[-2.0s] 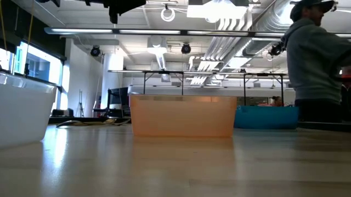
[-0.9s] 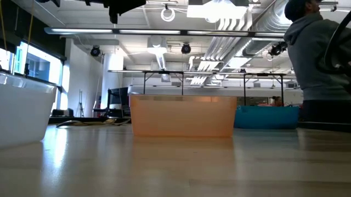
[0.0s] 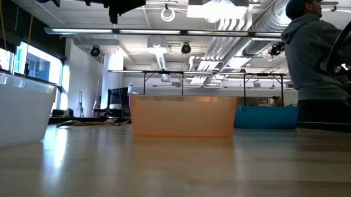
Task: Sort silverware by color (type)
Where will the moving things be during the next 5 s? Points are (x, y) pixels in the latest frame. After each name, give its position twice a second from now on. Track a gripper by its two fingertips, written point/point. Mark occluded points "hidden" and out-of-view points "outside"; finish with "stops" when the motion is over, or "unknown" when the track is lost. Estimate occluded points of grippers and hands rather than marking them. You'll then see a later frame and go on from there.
silver metal spoon: hidden hidden hidden hidden hidden hidden hidden hidden (239, 54) (209, 17) (200, 6)
robot's left gripper: (146, 2)/outside (146, 3)/outside (146, 3)/outside (146, 3)/outside (146, 4)/outside (146, 5)/outside (146, 4)/outside (146, 3)/outside outside outside outside
robot's right gripper: outside outside outside outside outside outside outside outside (247, 57)/(248, 59) (204, 10)/(204, 11) outside

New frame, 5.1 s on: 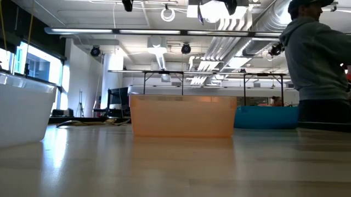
silver metal spoon: (200, 5) (200, 5) (209, 26) (235, 62) (257, 88) hidden hidden hidden hidden hidden hidden
robot's right gripper: outside outside (201, 3)/(202, 5) (239, 64)/(239, 64) (259, 98)/(260, 98) (266, 120)/(266, 120) (266, 123)/(265, 122) (266, 117)/(265, 117) (250, 73)/(251, 77) (228, 7)/(226, 16) outside

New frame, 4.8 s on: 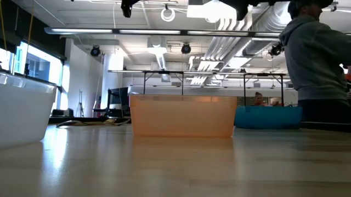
black spoon: (73, 123) (73, 123) (73, 123) (73, 123) (73, 123) (73, 123) (73, 123) (73, 122) (86, 108) (120, 55) (136, 2)
robot's left gripper: outside outside outside (144, 21)/(147, 16) (100, 79)/(105, 77) (85, 110)/(90, 110) (82, 123)/(86, 123) (82, 124)/(82, 125) (90, 114)/(90, 114) (127, 49)/(127, 49) outside
robot's right gripper: outside outside outside outside/(211, 0) outside/(209, 7) (204, 8)/(203, 16) (204, 7)/(203, 16) (204, 7)/(203, 16) (204, 8)/(203, 16) (204, 5)/(203, 14) outside

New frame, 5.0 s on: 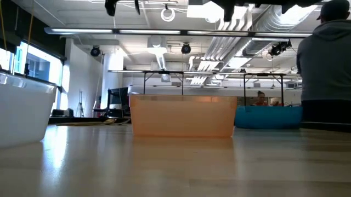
black spoon: (136, 2) (137, 1) (138, 1) (138, 1) (138, 1) (149, 3) (172, 5) (172, 5) (179, 6) (206, 5) (221, 3)
robot's left gripper: outside outside outside outside outside outside (178, 2)/(178, 2) (178, 1)/(178, 1) (174, 6)/(175, 1) (141, 3)/outside outside

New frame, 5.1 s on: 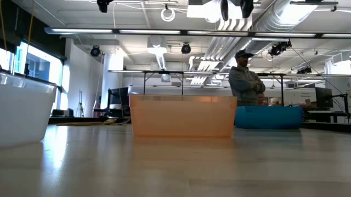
black spoon: (224, 3) (225, 3) (212, 25) (192, 71) (192, 106) (195, 118) (196, 122) (194, 122) (192, 121) (194, 117) (194, 117)
orange plastic bin: (183, 115) (183, 115) (183, 115) (183, 115) (187, 116) (191, 115) (193, 113) (189, 111) (185, 111) (183, 116) (183, 116)
robot's right gripper: outside outside (198, 10)/(198, 10) (183, 77)/(183, 77) (183, 107)/(183, 107) (186, 126)/(186, 126) (185, 127)/(185, 127) (182, 126)/(184, 127) (181, 125)/(183, 128) (179, 99)/(180, 103) (192, 20)/(192, 26)

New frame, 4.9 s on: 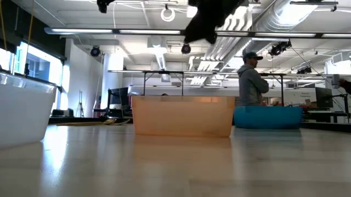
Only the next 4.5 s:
robot's left gripper: outside outside outside outside outside (124, 51)/(130, 48) (104, 103)/(110, 103) (102, 118)/(108, 118) (102, 123)/(105, 123) (105, 121)/(106, 121)
robot's right gripper: (186, 34)/(186, 39) outside outside outside outside outside outside stops

